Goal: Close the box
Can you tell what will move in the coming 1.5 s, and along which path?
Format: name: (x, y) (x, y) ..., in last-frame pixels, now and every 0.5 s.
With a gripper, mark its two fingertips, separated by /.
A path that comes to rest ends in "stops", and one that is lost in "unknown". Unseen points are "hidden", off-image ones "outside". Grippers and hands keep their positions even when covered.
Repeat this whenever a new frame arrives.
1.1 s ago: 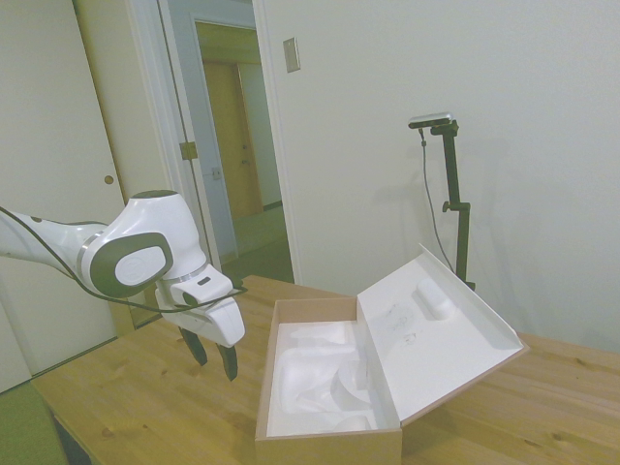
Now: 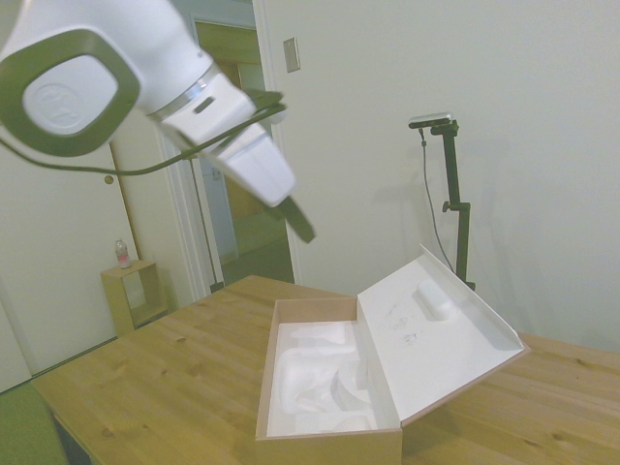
gripper: (301, 239)/(275, 219) (464, 238)/(427, 214) (570, 307)/(524, 275) (503, 339)/(470, 305)

